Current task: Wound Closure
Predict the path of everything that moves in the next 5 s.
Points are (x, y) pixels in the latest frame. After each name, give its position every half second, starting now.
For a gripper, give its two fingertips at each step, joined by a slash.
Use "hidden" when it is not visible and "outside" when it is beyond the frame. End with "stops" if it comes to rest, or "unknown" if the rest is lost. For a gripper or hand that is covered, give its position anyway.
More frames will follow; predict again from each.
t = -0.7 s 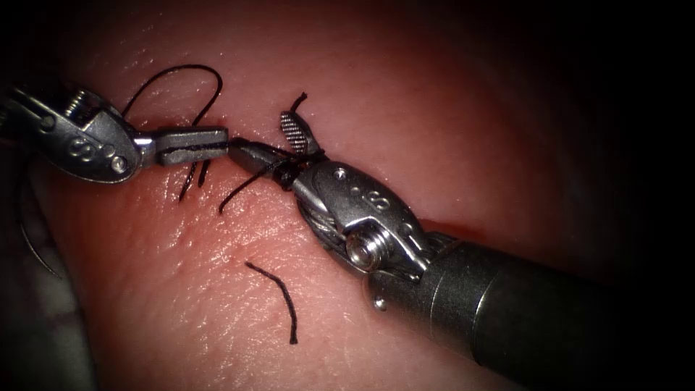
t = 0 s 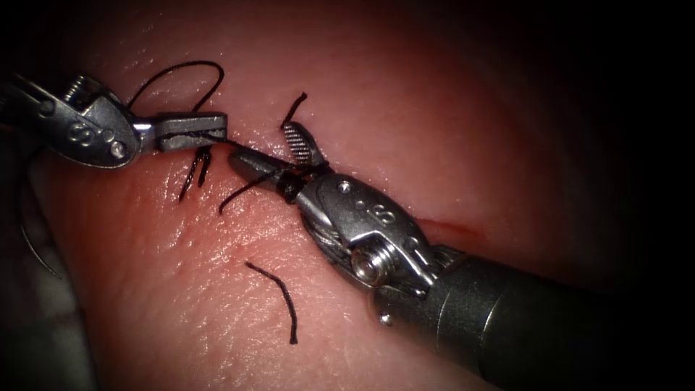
black suture thread: (220, 137) (222, 146) (223, 147) (224, 141) (225, 136) (225, 132) (223, 133) (230, 115) (233, 102) (242, 95) (256, 94)
curved suture needle: (22, 185) (22, 185) (22, 185) (22, 185) (22, 185) (22, 185) (22, 185) (22, 185) (22, 185) (37, 155) (54, 109)
left gripper: (226, 119)/(226, 136) (225, 132)/(225, 147) (226, 143)/(226, 158) (227, 152)/(227, 167) (229, 162)/(229, 176) (230, 156)/(230, 170) (228, 147)/(228, 162) (248, 78)/(248, 92) outside outside outside
right gripper: (232, 155)/(288, 123) (229, 171)/(287, 136) (235, 163)/(295, 131) (248, 140)/(310, 113) (262, 116)/(325, 96) (269, 101)/(320, 85) (275, 87)/(287, 85) (264, 112)/(275, 110) (252, 137)/(264, 135) (242, 156)/(254, 153) (224, 174)/(237, 171)

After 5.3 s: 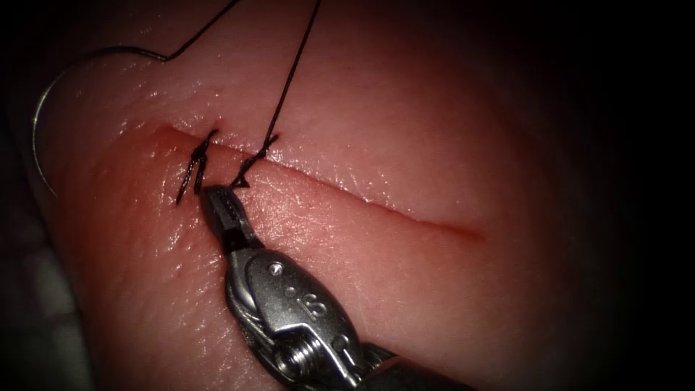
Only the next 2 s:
black suture thread: (266, 98) (268, 114) (271, 118) (274, 123) (277, 127)
curved suture needle: (58, 85) (69, 71) (87, 62) (104, 54) (122, 46)
right gripper: (205, 190)/(218, 188) (175, 214)/(188, 212) (178, 226)/(191, 224) (181, 239)/(194, 236) (184, 251)/(197, 248)

